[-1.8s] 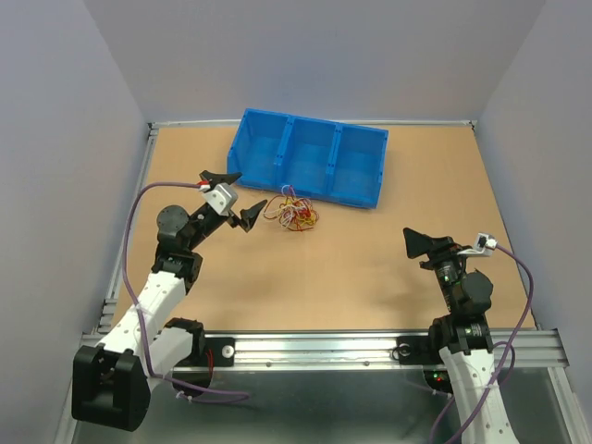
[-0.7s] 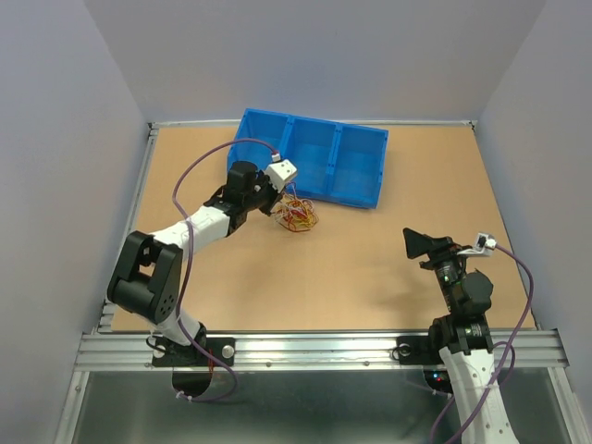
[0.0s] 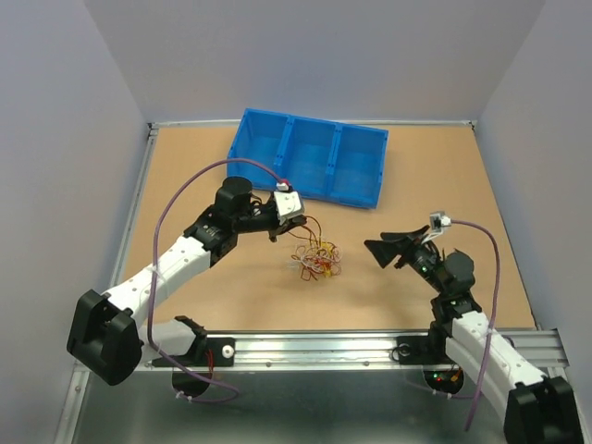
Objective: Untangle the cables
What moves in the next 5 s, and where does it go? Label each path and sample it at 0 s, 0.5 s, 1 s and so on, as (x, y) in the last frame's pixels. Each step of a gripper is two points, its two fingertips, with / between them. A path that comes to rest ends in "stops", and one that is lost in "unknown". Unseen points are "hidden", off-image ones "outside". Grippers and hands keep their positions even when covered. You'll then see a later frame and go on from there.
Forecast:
dark red cable: (313, 248) (306, 242) (308, 249) (305, 245) (287, 172) (237, 146) (238, 133) (240, 130) (240, 131) (247, 144) (254, 146)
white cable: (312, 258) (304, 248) (304, 255) (303, 253) (306, 259) (331, 259) (339, 265) stops
yellow cable: (321, 258) (313, 250) (313, 258) (312, 254) (316, 263) (340, 265) (352, 268) stops
thin white cable: (313, 259) (305, 249) (305, 256) (304, 253) (307, 260) (332, 260) (341, 265) stops
tangle of mostly red cables: (316, 261) (307, 249) (308, 257) (307, 255) (314, 262) (339, 264) (349, 268) stops
robot's left gripper: (306, 220)/(306, 220) (308, 224)/(308, 224) (309, 227)/(309, 227) (306, 222)/(306, 222) (279, 108)/(279, 108) (198, 53)/(198, 53) (214, 33)/(214, 33) (217, 14)/(217, 14) (205, 9)/(205, 9) (225, 34)/(225, 34) (252, 65)/(252, 65)
robot's right gripper: (364, 241)/(378, 234) (334, 263)/(350, 250) (315, 247)/(331, 228) (290, 235)/(305, 218) (292, 242)/(301, 234) (332, 234)/(338, 232) (342, 236)/(365, 229) (346, 235)/(369, 228) stops

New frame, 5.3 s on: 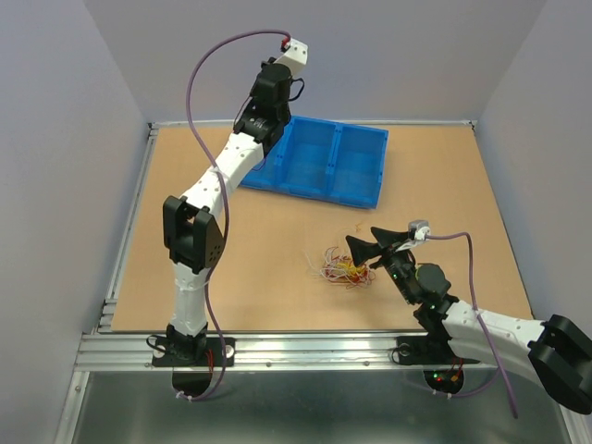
robot's left gripper: (261, 78)/(261, 78) (269, 107)/(269, 107) (262, 145)/(262, 145) (265, 158)/(265, 158) (257, 150)/(266, 154) (254, 157)/(266, 162) (258, 165)/(265, 168) (261, 173)/(267, 175) (258, 159)/(271, 167) (313, 222)/(315, 240) (330, 257)/(324, 277)
robot's right gripper: (348, 234)/(371, 227) (349, 233)/(372, 226) (350, 233)/(373, 225) (348, 237)/(371, 229) (350, 236)/(373, 228) (350, 238)/(373, 230) (351, 239)/(375, 231) (352, 243)/(376, 235) (341, 254)/(360, 249) (345, 247)/(349, 246) (348, 244)/(360, 241)

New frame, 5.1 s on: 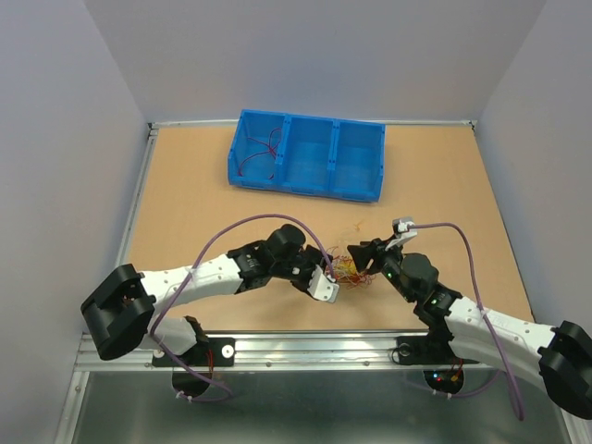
white cable: (337, 269) (337, 269) (337, 269) (337, 269) (337, 269) (332, 258) (327, 246) (314, 226) (280, 201) (256, 195) (280, 212)
yellow cable: (350, 268) (350, 268) (350, 268) (350, 268) (350, 268) (341, 260) (333, 251) (322, 235) (292, 216) (267, 210) (285, 226)
thin white cable: (339, 268) (339, 268) (339, 268) (339, 268) (339, 268) (336, 263) (333, 258) (342, 248) (351, 243) (347, 260) (340, 285)
tangle of mostly red cables: (349, 270) (349, 270) (349, 270) (349, 270) (349, 270) (341, 267) (332, 264) (327, 247) (305, 228) (276, 224) (289, 238)
robot's left gripper: (330, 260)/(323, 280) (326, 265)/(319, 283) (325, 251)/(315, 281) (324, 262)/(313, 289) (326, 275)/(322, 286) (330, 273)/(330, 273) (324, 236)/(324, 236) (309, 209)/(309, 209) (251, 167)/(251, 167) (212, 157)/(212, 157) (274, 189)/(274, 189)
robot's right gripper: (348, 244)/(360, 241) (347, 245)/(364, 241) (347, 246)/(366, 240) (347, 245)/(367, 240) (347, 245)/(367, 239) (341, 255)/(363, 248) (341, 254)/(345, 252) (365, 239)/(365, 239) (403, 233)/(403, 233) (408, 236)/(408, 236) (358, 248)/(379, 238)

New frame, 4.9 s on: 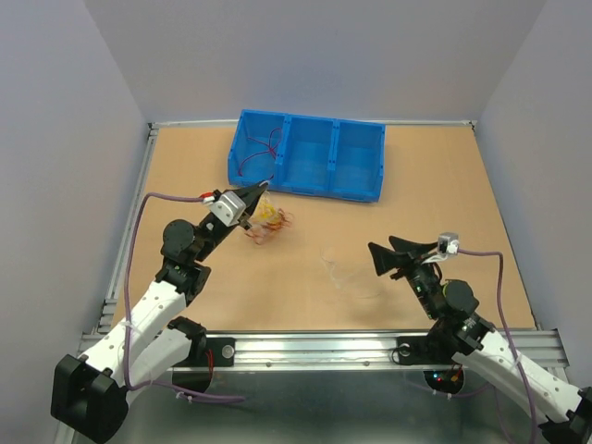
white cable: (266, 203) (312, 238) (309, 253) (312, 232) (322, 194) (333, 156) (324, 145) (310, 158) (308, 166) stops
yellow cable: (267, 215) (321, 256) (307, 269) (308, 269) (313, 269) (318, 268) stops
thin white cable: (340, 278) (337, 306) (331, 318) stops
tangle of mostly red cables: (268, 226) (328, 270) (305, 277) (306, 277) (309, 277) stops
robot's left gripper: (266, 181)/(266, 181) (304, 221)/(304, 221) (310, 227)/(310, 227) (306, 219)/(306, 219) (266, 92)/(266, 92) (307, 98)/(307, 98) (318, 111)/(318, 111) (305, 130)/(305, 130) (291, 128)/(311, 146) (305, 200)/(316, 224) (324, 235)/(323, 261)
robot's right gripper: (367, 243)/(386, 237) (335, 264)/(352, 245) (320, 270)/(334, 246) (285, 256)/(295, 238) (292, 265)/(294, 262) (306, 272)/(321, 257) (330, 251)/(348, 232) (344, 243)/(365, 228) (339, 257)/(363, 247) (340, 264)/(359, 254) (344, 258)/(361, 248)

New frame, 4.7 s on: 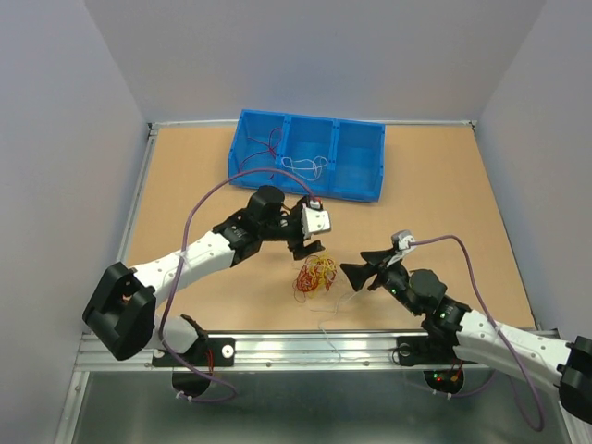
yellow cable: (320, 268) (321, 270) (324, 265) (327, 265) (307, 241) (278, 206) (235, 183) (263, 212) (293, 235) (306, 246) (308, 248)
thin white cable: (329, 314) (329, 314) (327, 314) (325, 314) (321, 312) (317, 310) stops
tangle of mostly red cables: (313, 276) (313, 276) (314, 270) (315, 272) (302, 257) (305, 233) (346, 222) (353, 245) (353, 260) (355, 262) (358, 265)
robot's left gripper: (319, 219)/(324, 247) (325, 246)/(323, 264) (324, 257)/(324, 257) (328, 255)/(328, 255) (325, 248)/(325, 248) (253, 181)/(253, 181) (208, 165)/(208, 165) (255, 181)/(255, 181) (290, 215)/(290, 215) (301, 226)/(301, 226) (304, 231)/(304, 231)
robot's right gripper: (341, 263)/(359, 252) (345, 258)/(363, 247) (344, 259)/(361, 247) (327, 278)/(342, 253) (305, 277)/(313, 265) (328, 250)/(328, 250) (398, 229)/(398, 229) (358, 247)/(380, 239) (343, 259)/(363, 242) (331, 273)/(348, 249) (295, 274)/(308, 247)

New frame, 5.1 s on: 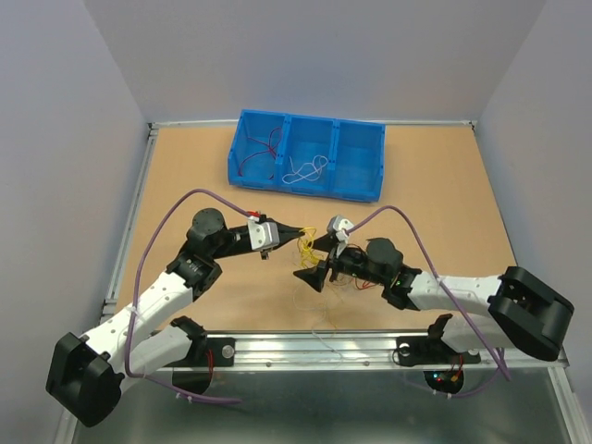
yellow cable: (308, 248) (328, 212) (353, 168) (364, 147) (357, 156) stops
robot's left gripper: (305, 231)/(305, 231) (283, 193)/(295, 211) (265, 176)/(290, 200) (266, 176)/(291, 201) (267, 177)/(292, 202) (287, 191)/(303, 221) (317, 220)/(323, 249) (321, 237)/(324, 262) (323, 258)/(323, 258) (328, 240)/(328, 240) (326, 242)/(326, 242)
robot's right gripper: (292, 272)/(305, 246) (310, 226)/(310, 226) (344, 170)/(344, 170) (362, 146)/(362, 146) (352, 149)/(381, 153) (352, 197)/(378, 198) (363, 235)/(386, 235) (366, 236)/(388, 235) (365, 238)/(386, 237) (345, 259)/(358, 244) (311, 263)/(318, 239)

